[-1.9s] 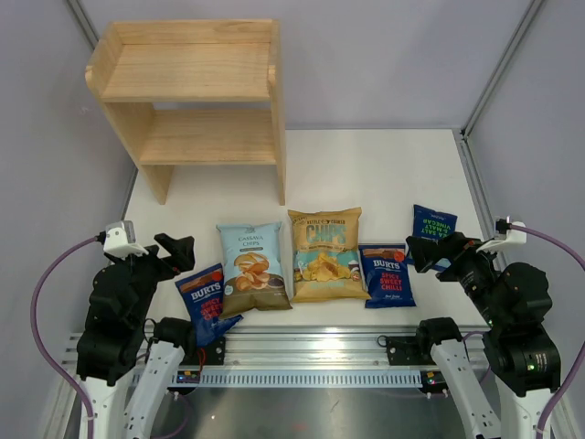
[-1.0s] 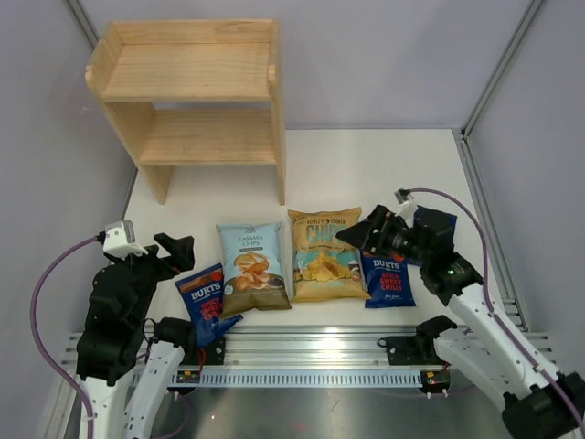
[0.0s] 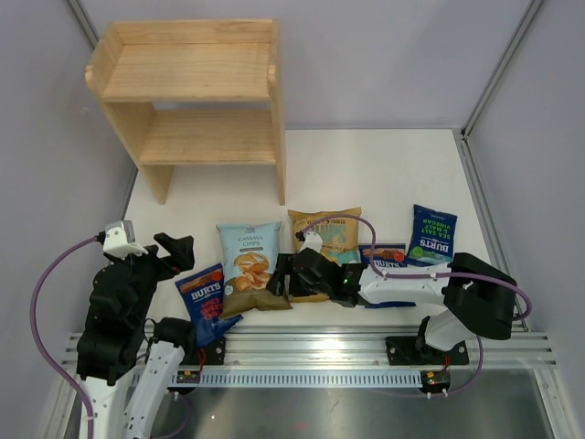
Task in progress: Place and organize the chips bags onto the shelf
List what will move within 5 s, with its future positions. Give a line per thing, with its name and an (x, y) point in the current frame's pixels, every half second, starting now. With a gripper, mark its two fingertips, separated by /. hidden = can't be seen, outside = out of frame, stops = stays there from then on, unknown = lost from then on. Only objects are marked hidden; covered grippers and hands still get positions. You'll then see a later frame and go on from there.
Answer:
light blue cassava chips bag: (253, 269) (251, 268) (253, 266) (263, 252) (284, 223) (304, 203) (311, 196) (310, 201) (307, 202) (296, 205) (279, 207)
robot's left gripper: (157, 245)/(190, 236) (157, 245)/(190, 236) (157, 245)/(190, 236) (157, 245)/(190, 236) (211, 238)/(233, 240) (249, 235)/(249, 244) (268, 224)/(275, 230) (274, 219)/(285, 221) (273, 222)/(281, 221) (276, 222)/(281, 223) (266, 225)/(267, 226)
robot's right gripper: (268, 286)/(291, 285) (265, 293)/(285, 293) (264, 295)/(271, 294) (271, 284)/(273, 283) (295, 257)/(297, 256) (313, 234)/(315, 234) (303, 228)/(305, 228) (293, 230)/(295, 231) (294, 232)/(295, 232) (285, 240)/(287, 240) (283, 247)/(292, 244)

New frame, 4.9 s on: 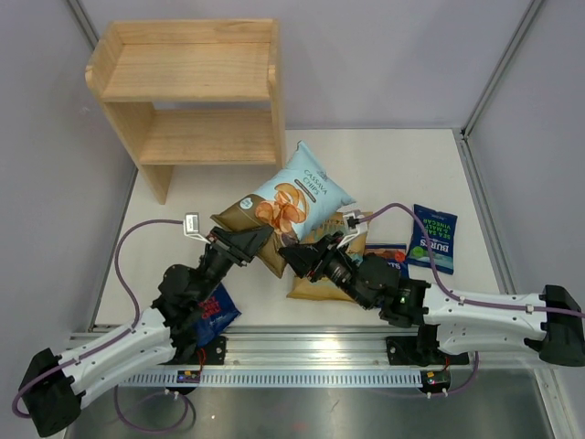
light blue cassava chips bag: (283, 207) (251, 210) (221, 203) (208, 177) (188, 154) (183, 140) (176, 134) (172, 128) stops
robot's left gripper: (269, 225)/(270, 226) (239, 229)/(241, 228) (214, 225)/(218, 222) (209, 201)/(214, 197) (187, 175)/(191, 168) (182, 160)/(185, 152) (170, 153)/(172, 145) (168, 151)/(168, 143) (166, 162)/(168, 144) (166, 162)/(167, 148) (168, 157)/(167, 146)
robot's right gripper: (281, 248)/(288, 246) (311, 238)/(324, 235) (324, 238)/(338, 236) (328, 238)/(343, 237) (335, 239)/(348, 238) (326, 242)/(342, 241) (330, 244)/(345, 242) (335, 245)/(349, 244) (339, 245)/(353, 244) stops

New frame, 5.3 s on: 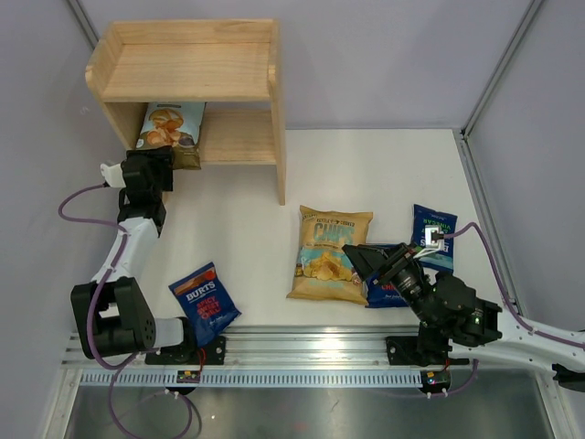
yellow kettle chips bag: (331, 255) (331, 255) (331, 255) (331, 255) (331, 255) (331, 255) (327, 250) (331, 227) (350, 198) (350, 181) (349, 172)
robot's left gripper: (169, 168)/(168, 148) (164, 185)/(166, 155) (157, 177)/(169, 151) (205, 220)/(225, 214) (210, 230)/(231, 231) (212, 231)/(233, 233) (213, 231)/(233, 233) (219, 236)/(238, 234) (266, 245)/(276, 245) (302, 234)/(307, 240) (332, 217)/(337, 220)
robot's right gripper: (344, 246)/(357, 245) (339, 243)/(367, 243) (350, 226)/(380, 232) (363, 215)/(385, 224) (361, 214)/(375, 223) (347, 224)/(356, 232) (341, 232)/(343, 234) (344, 205)/(345, 206) (368, 179)/(369, 180) (378, 164)/(378, 165) (372, 159)/(372, 160)

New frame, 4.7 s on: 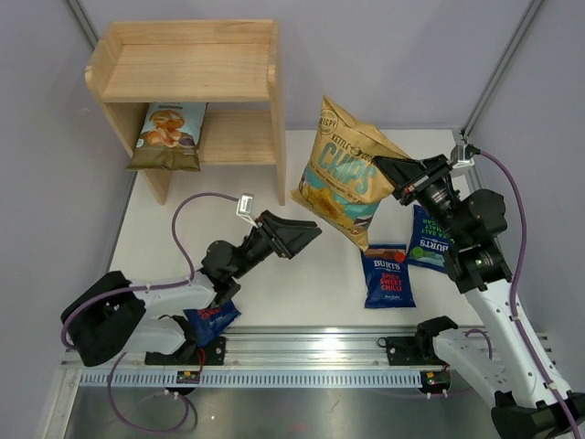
yellow kettle chips bag: (348, 172) (350, 172) (342, 176) (334, 178) (327, 179) (314, 180) (297, 189) (262, 208) (217, 204) (195, 174) (201, 158)
robot's left gripper: (316, 222)/(320, 227) (344, 219)/(349, 225) (338, 217)/(343, 230) (317, 214)/(323, 234) (303, 209)/(306, 226) (299, 211)/(299, 213) (272, 226)/(273, 228) (243, 244)/(245, 244) (201, 239)/(202, 238) (188, 207)/(190, 204) (199, 184)/(202, 181)
robot's right gripper: (376, 158)/(375, 159) (375, 162)/(374, 162) (377, 170)/(376, 171) (375, 175)/(374, 175) (373, 181)/(373, 182) (373, 182)/(365, 188) (367, 187)/(368, 199) (375, 191)/(383, 200) (375, 193)/(384, 201) (378, 194)/(387, 201) (387, 198)/(396, 204)

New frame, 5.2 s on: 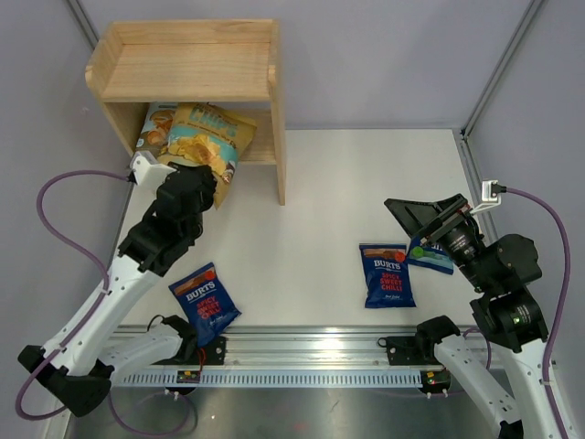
yellow kettle chips bag: (205, 151) (219, 140) (228, 130) (235, 127) (237, 128) (235, 129) (235, 129) (235, 129) (237, 129) stops
robot's left gripper: (204, 170)/(207, 167) (216, 152)/(218, 149) (232, 140)/(234, 137) (244, 136)/(245, 133) (250, 154)/(260, 129) (238, 152)/(251, 130) (238, 165)/(257, 141) (218, 164)/(235, 137) (224, 170)/(243, 145) (227, 162)/(250, 140) (220, 160)/(244, 138)
robot's right gripper: (388, 199)/(397, 205) (390, 202)/(399, 207) (405, 214)/(410, 213) (417, 225)/(422, 220) (420, 231)/(425, 224) (421, 232)/(426, 225) stops

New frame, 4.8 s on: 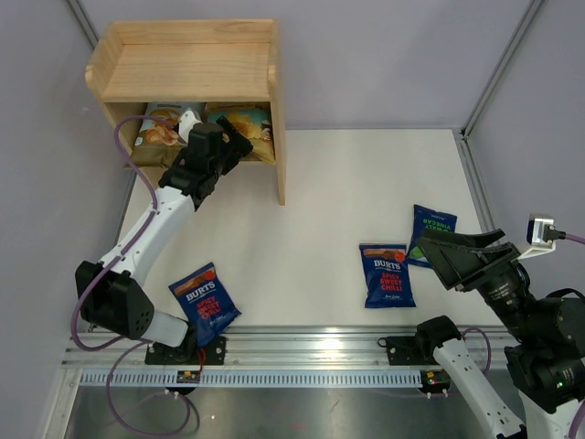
blue Burts sweet chilli bag: (205, 303) (205, 303) (205, 303) (205, 303) (205, 303) (204, 302) (202, 299) (235, 274) (286, 251) (332, 260) (332, 290)
robot's left gripper: (223, 163)/(246, 141) (211, 161)/(236, 142) (158, 217)/(191, 203) (125, 261)/(161, 248) (102, 275)/(136, 256) (101, 275)/(136, 256) (101, 275)/(136, 256) (143, 258)/(177, 253) (204, 248)/(230, 260) (243, 239)/(259, 258) (279, 242)/(284, 263)
robot's right gripper: (420, 236)/(424, 228) (380, 216)/(394, 216) (345, 219)/(354, 220) (281, 265)/(296, 265) (234, 313)/(252, 312) (222, 313)/(235, 315) (228, 308)/(229, 308) (248, 280)/(249, 280) (301, 264)/(302, 263) (350, 275)/(351, 274) (355, 304)/(355, 303)

